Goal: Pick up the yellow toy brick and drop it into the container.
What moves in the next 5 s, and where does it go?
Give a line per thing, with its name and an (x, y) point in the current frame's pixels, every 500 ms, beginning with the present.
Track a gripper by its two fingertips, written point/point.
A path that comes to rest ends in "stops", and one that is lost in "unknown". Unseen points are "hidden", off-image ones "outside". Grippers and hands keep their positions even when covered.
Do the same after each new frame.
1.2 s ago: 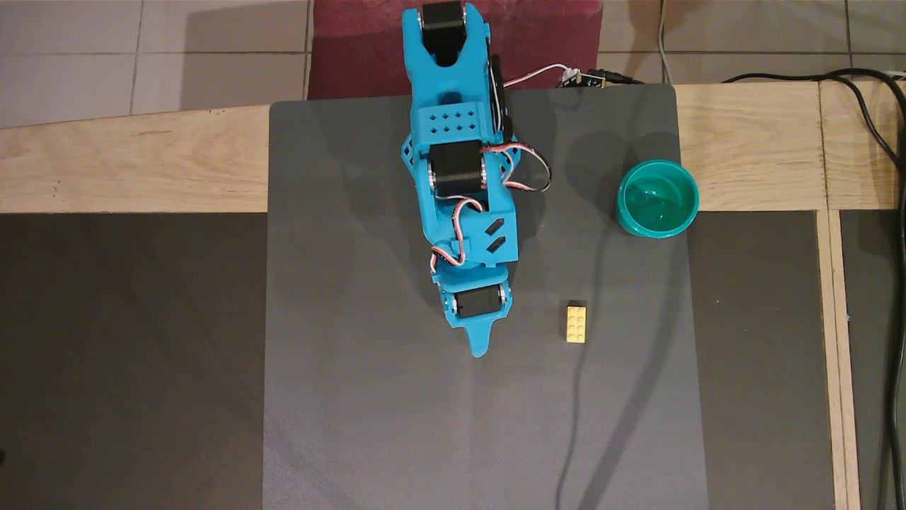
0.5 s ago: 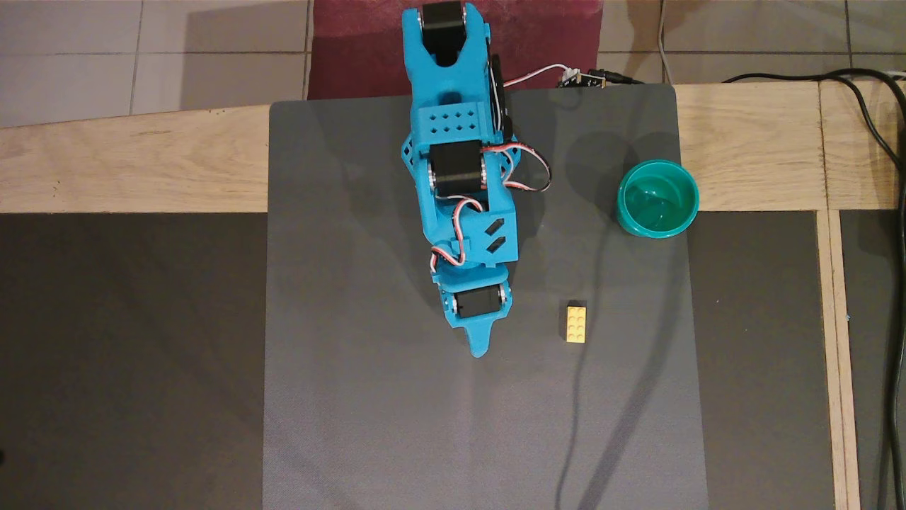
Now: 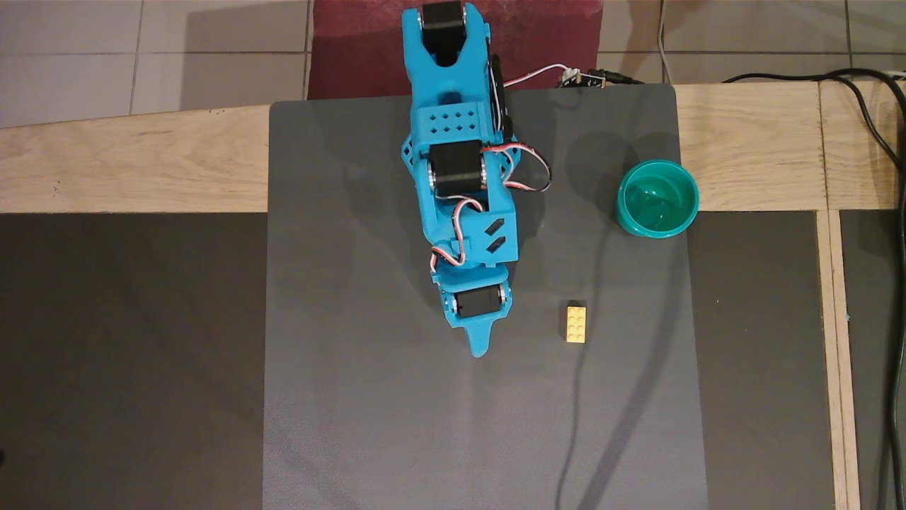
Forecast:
blue robot gripper: (478, 354)/(477, 346) (478, 354)/(477, 346) (517, 324)/(522, 320) (556, 290)/(570, 292) (561, 286)/(591, 290) (561, 303)/(593, 309) (559, 314)/(591, 319) (558, 322)/(589, 326) (559, 322)/(586, 326) (566, 324)/(586, 327) (575, 321)/(597, 323)

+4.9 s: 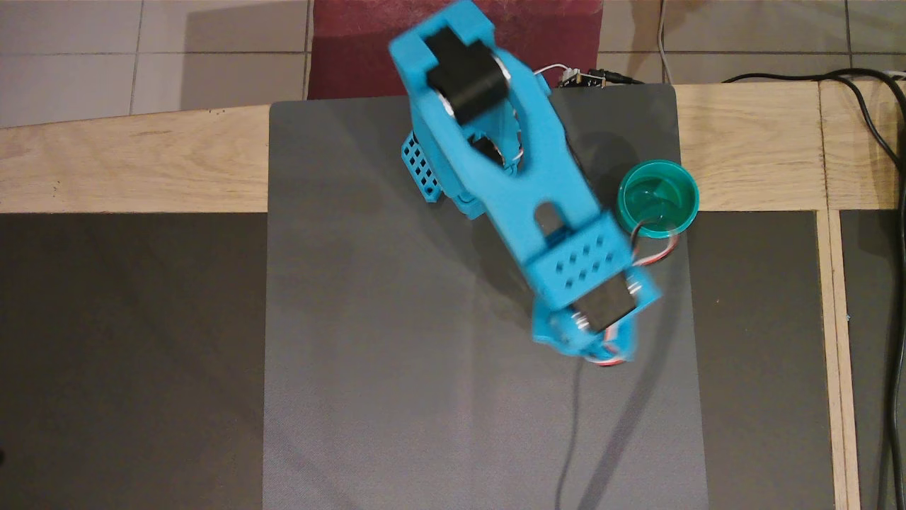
yellow toy brick: hidden hidden hidden (677, 193) (648, 200) hidden (638, 208) stops
blue robot gripper: (569, 330)/(590, 333) (601, 284)/(623, 284) (633, 238)/(655, 235) (665, 191)/(688, 186) (660, 204)/(691, 200) (653, 266)/(667, 265) (514, 303)/(508, 296) (465, 301)/(465, 295) (459, 338)/(459, 330) (450, 343)/(450, 335) (454, 344)/(454, 337)

